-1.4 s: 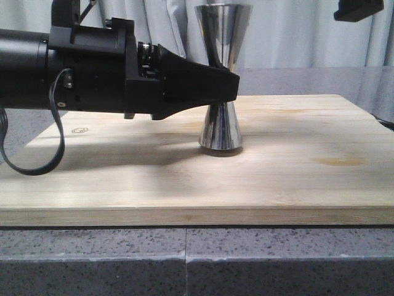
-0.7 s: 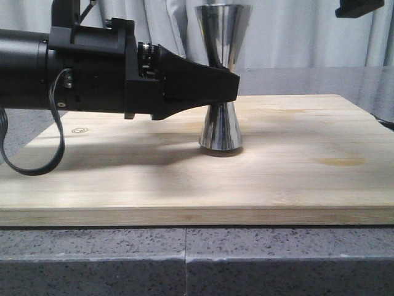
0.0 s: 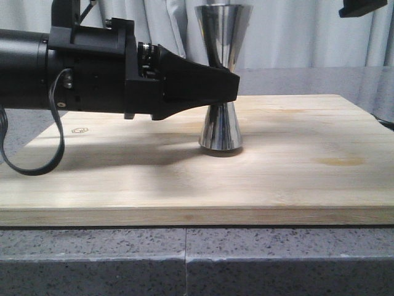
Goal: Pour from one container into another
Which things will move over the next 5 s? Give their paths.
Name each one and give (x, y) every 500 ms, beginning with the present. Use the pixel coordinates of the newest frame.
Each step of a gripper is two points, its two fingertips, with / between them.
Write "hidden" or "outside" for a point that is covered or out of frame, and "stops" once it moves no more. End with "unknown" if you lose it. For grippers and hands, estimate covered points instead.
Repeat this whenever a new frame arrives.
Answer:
small clear glass beaker: hidden hidden hidden hidden hidden hidden hidden (342, 8) (313, 39) (312, 56) (311, 74)
robot's right gripper: outside outside outside outside outside outside outside outside (291, 41)/(311, 35) (299, 56)/(317, 50) (294, 78)/(311, 71)

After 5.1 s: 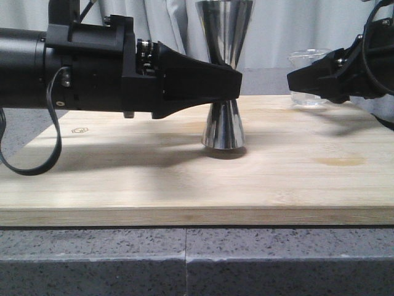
robot's right gripper: (294, 79)/(311, 71) (299, 84)/(316, 77) (298, 84)/(316, 77) (299, 85)/(316, 78) (299, 85)/(316, 78) (299, 92)/(320, 84) (298, 95)/(324, 87) (301, 94)/(328, 88) (304, 86)/(330, 82) (311, 82)/(338, 77) (324, 63)/(352, 58)

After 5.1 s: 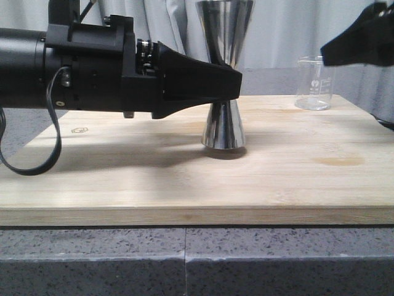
steel double-cone jigger: (225, 75) (203, 71) (181, 66) (159, 62) (154, 64) (150, 65) (150, 67) stops
robot's left gripper: (236, 83)/(240, 85) (235, 82)/(239, 84) (204, 74)/(208, 75) (169, 70)/(172, 71) (160, 72)/(163, 74) stops
robot's right gripper: (331, 50)/(360, 44) outside outside outside outside outside outside outside outside outside outside

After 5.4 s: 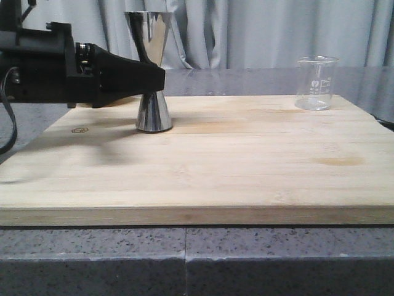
robot's left gripper: (161, 77)/(164, 79) (162, 81)/(165, 83) (162, 82)/(165, 84) (163, 82)/(165, 84) (162, 82)/(165, 85) (162, 85)/(167, 89) (161, 84)/(168, 91) (161, 85)/(168, 92) (160, 70)/(167, 78) (156, 83)/(163, 93) (148, 89)/(155, 100)

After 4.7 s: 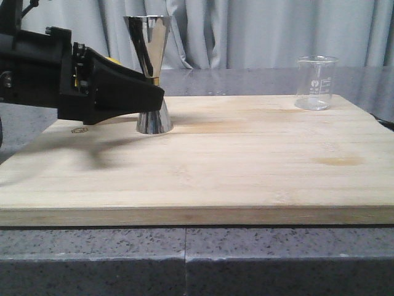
robot's left gripper: (154, 89)/(161, 99) (141, 80)/(148, 90) (134, 72)/(140, 83) (83, 16)/(92, 22) outside outside stops

